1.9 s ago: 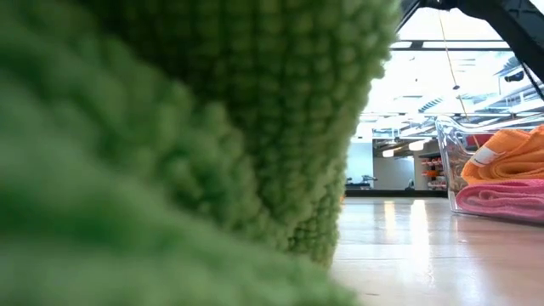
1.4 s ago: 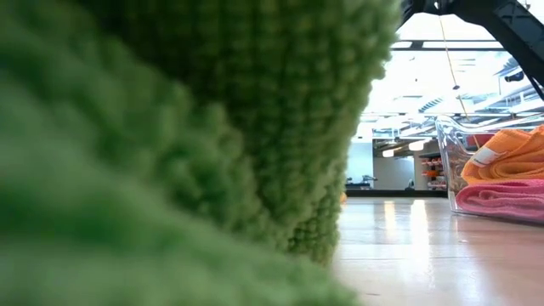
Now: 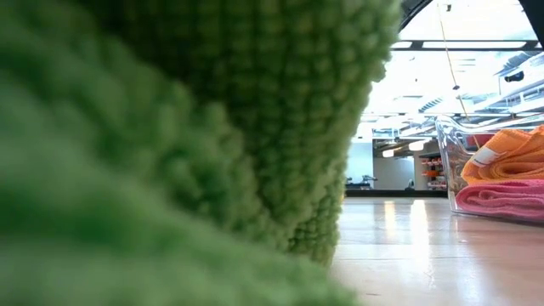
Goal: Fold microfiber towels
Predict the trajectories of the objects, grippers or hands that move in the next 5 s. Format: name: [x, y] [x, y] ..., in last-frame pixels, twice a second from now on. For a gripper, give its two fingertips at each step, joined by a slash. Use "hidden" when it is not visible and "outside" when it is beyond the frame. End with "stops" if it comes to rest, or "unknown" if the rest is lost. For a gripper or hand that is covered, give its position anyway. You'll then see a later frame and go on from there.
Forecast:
robot's left gripper: [203, 184]/[189, 191] [200, 189]/[192, 194] [202, 173]/[202, 174] [204, 150]/[203, 151] [189, 168]/[188, 168] [169, 198]/[168, 198] [172, 181]/[162, 188] [199, 192]/[195, 196] [192, 196]/[190, 199] [188, 197]/[186, 200] [191, 174]/[189, 176]
robot's right gripper: [294, 168]/[288, 170] [281, 160]/[276, 162] [281, 160]/[276, 162] [280, 159]/[273, 162] [274, 158]/[268, 161] [274, 158]/[268, 161] [281, 164]/[275, 168] [279, 168]/[280, 168] [271, 170]/[276, 171] [282, 191]/[288, 191] [278, 198]/[282, 197]

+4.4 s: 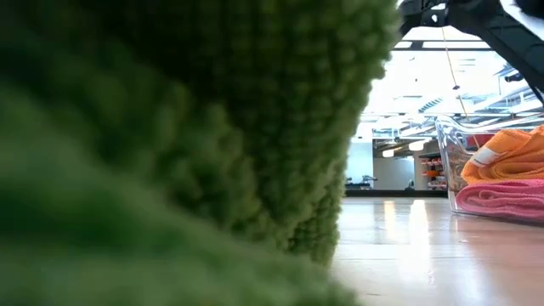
yellow-orange microfiber towel: hidden hidden [293, 194] [304, 197] [307, 198] [316, 200] stops
robot's left gripper: [188, 197]/[186, 200] [191, 179]/[190, 180] [188, 167]/[187, 168] [190, 167]/[189, 167] [192, 166]/[191, 167] stops
robot's right gripper: [282, 191]/[288, 192] [276, 196]/[280, 195] [305, 206]/[306, 205] [293, 172]/[295, 171] [320, 196]/[323, 192] [337, 189]/[341, 184] [333, 187]/[337, 187] [339, 194]/[344, 195] [336, 193]/[338, 194] stops

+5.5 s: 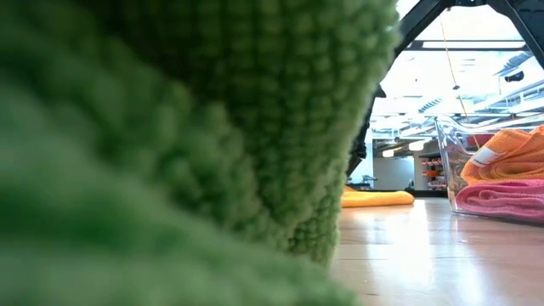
yellow-orange microfiber towel: [316, 196] [316, 195] [316, 194] [316, 193] [315, 195] [314, 196] [313, 197] [313, 197] [310, 198] [304, 198] [298, 199]
robot's left gripper: [194, 165]/[193, 166] [194, 165]/[193, 166] [193, 165]/[192, 166] [193, 166]/[193, 166] [195, 165]/[195, 165] [219, 160]/[216, 163] [226, 178]/[220, 185] stops
robot's right gripper: [339, 184]/[339, 184] [336, 182]/[336, 182] [335, 178]/[335, 178] [331, 172]/[331, 172] [339, 175]/[339, 175] [344, 178]/[347, 175] [332, 177]/[336, 176] [307, 178]/[313, 179] [314, 181]/[322, 181] [327, 198]/[336, 197] [335, 201]/[330, 199]

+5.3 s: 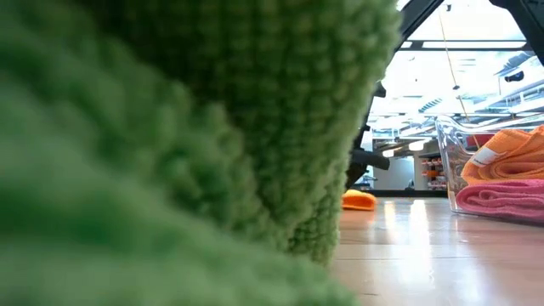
yellow-orange microfiber towel: [294, 200] [298, 200] [298, 200] [299, 200] [308, 201] [308, 201] [308, 201] [307, 200] [307, 199] [306, 198] [310, 191]
robot's right gripper: [336, 199]/[325, 194] [313, 178]/[308, 172] [313, 185]/[320, 185] [333, 200]/[335, 198] [324, 186]/[323, 184] [309, 170]/[301, 170] [323, 199]/[311, 191] [332, 208]/[321, 198] [330, 206]/[327, 204] [323, 195]/[323, 195] [324, 177]/[323, 177]

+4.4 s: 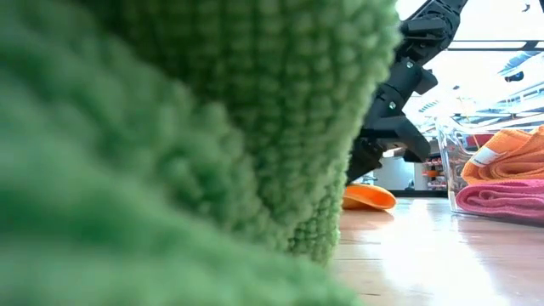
yellow-orange microfiber towel: [306, 198] [309, 194] [314, 179] [311, 173] [307, 173] [308, 181] [308, 187] [308, 192] stops
robot's right gripper: [323, 196]/[321, 195] [323, 186]/[323, 186] [326, 154]/[326, 154] [319, 157]/[319, 157] [316, 160]/[315, 160] [316, 177]/[316, 177] [314, 184]/[309, 182] [301, 169]/[294, 165] [335, 183]/[328, 182] [362, 161]/[356, 163] [368, 187]/[365, 188]

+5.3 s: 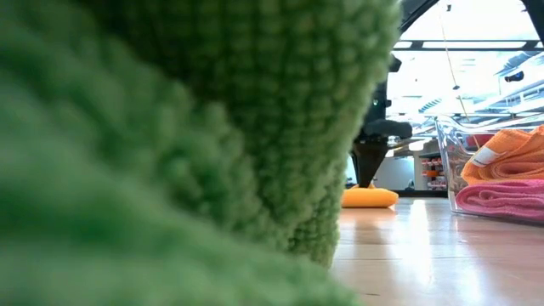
yellow-orange microfiber towel: [308, 196] [304, 194] [304, 195] [304, 196] [304, 196] [304, 196] [305, 196] [307, 194] [311, 193] [315, 192] [318, 192]
robot's left gripper: [224, 188]/[223, 189] [225, 187]/[224, 188] [239, 179]/[239, 180] [278, 169]/[278, 170] [278, 167]/[279, 167] [279, 167]/[279, 167] [276, 169]/[276, 170] [256, 162]/[258, 163] [251, 175]/[259, 174] [261, 197]/[269, 193] [266, 187]/[267, 187]
robot's right gripper: [364, 186]/[364, 186] [348, 178]/[347, 178] [356, 201]/[351, 200] [350, 187]/[342, 184] [334, 172]/[336, 171] [334, 196]/[340, 198] [333, 198]/[334, 198] [332, 177]/[332, 177] [326, 175]/[326, 175] stops

